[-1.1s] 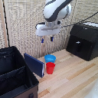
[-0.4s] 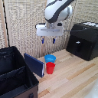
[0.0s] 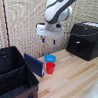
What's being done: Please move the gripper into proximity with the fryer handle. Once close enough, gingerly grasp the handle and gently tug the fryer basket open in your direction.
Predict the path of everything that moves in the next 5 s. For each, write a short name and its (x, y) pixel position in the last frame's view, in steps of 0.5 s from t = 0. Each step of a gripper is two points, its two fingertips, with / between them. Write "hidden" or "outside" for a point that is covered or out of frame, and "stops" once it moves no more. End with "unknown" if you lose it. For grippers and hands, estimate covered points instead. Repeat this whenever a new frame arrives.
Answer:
gripper: (54, 43)/(45, 42) (56, 44)/(47, 43) (59, 45)/(52, 44) (64, 45)/(57, 42) (71, 42)/(65, 40) (79, 40)/(72, 38) (82, 41)/(76, 38) (82, 45)/(75, 42) (80, 47)/(73, 44) (79, 48)/(74, 46) (79, 48)/(76, 47)

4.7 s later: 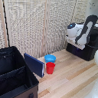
black air fryer basket: (82, 47) (82, 47) (82, 47) (82, 47) (82, 47) (81, 47) (79, 48) (77, 49) (75, 50) (74, 51) (74, 52)
gripper: (79, 49)/(75, 47) (79, 48)/(76, 47) (79, 48)/(76, 47) (78, 48)/(75, 47) (78, 49)/(75, 47) (77, 49)/(74, 48) (74, 51)/(71, 49) (70, 52)/(67, 51) (66, 53)/(63, 51) (67, 54)/(64, 52) (68, 55)/(64, 53)

